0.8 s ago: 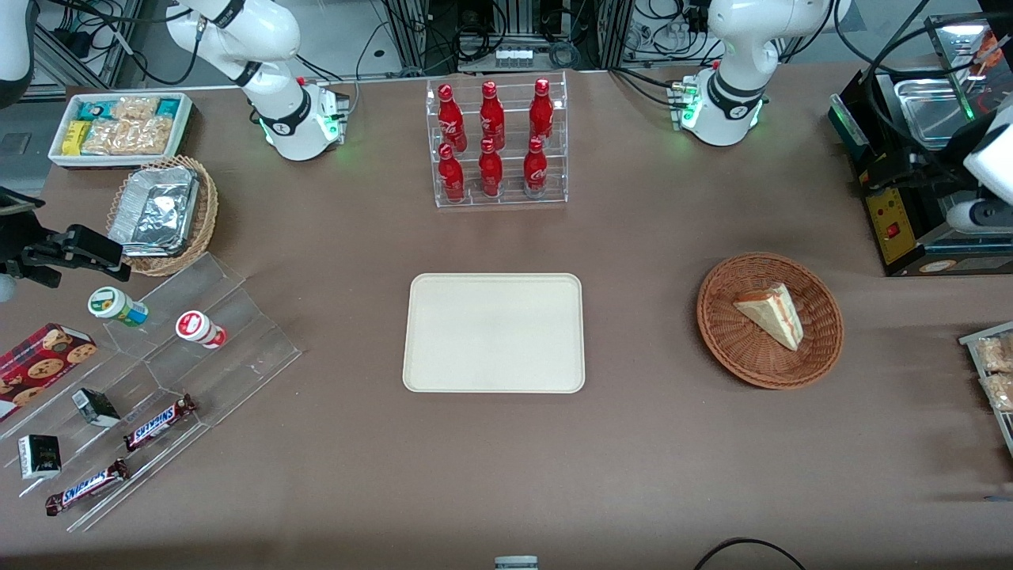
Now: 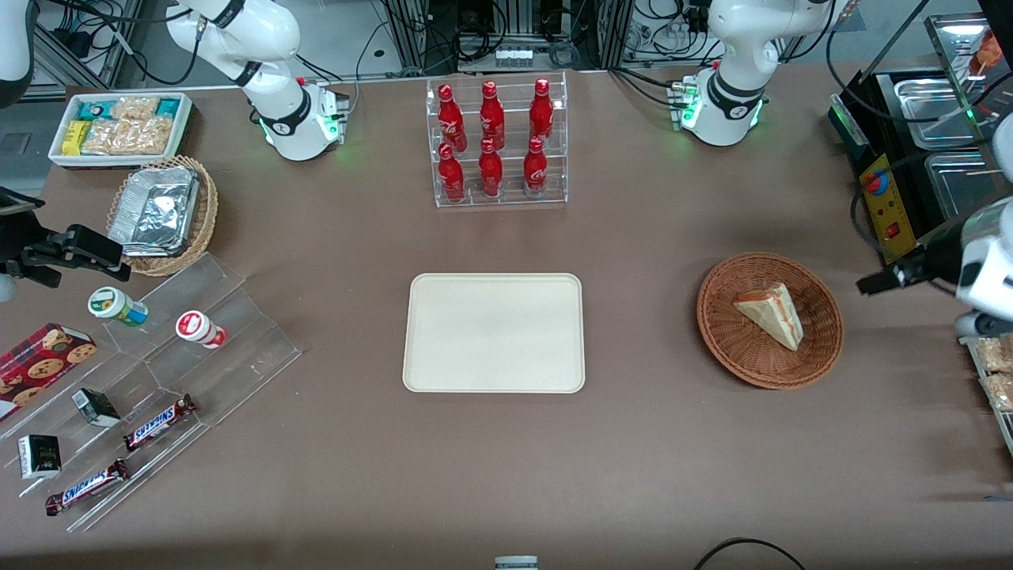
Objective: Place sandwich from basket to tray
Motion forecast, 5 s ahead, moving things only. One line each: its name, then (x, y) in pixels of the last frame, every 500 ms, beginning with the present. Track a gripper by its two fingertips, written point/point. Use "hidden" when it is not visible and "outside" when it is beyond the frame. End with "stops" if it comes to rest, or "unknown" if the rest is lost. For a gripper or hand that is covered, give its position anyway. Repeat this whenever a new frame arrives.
triangular sandwich: (772, 315) (772, 315) (772, 315) (772, 315) (772, 315) (768, 309) (737, 300) (676, 305) (611, 315) (545, 325) (541, 330)
gripper: (863, 286)/(914, 267) (811, 319)/(844, 288) (775, 334)/(800, 302) (762, 326)/(786, 295) (764, 314)/(785, 288) (770, 299)/(778, 289) (743, 275)/(750, 271) (632, 267)/(640, 265) (556, 292)/(563, 292) (540, 304)/(546, 304) (540, 311)/(546, 311)

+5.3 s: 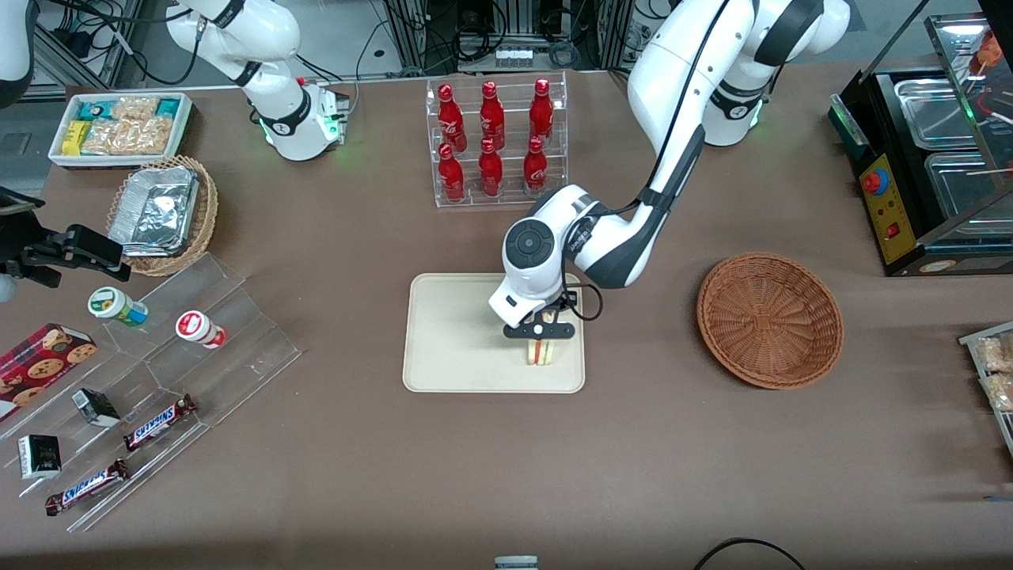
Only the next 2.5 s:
gripper: (540, 312)/(549, 312) (528, 313)/(562, 311) (536, 268)/(589, 266) (594, 200)/(656, 204) (709, 156)/(780, 162) (805, 169)/(874, 170)

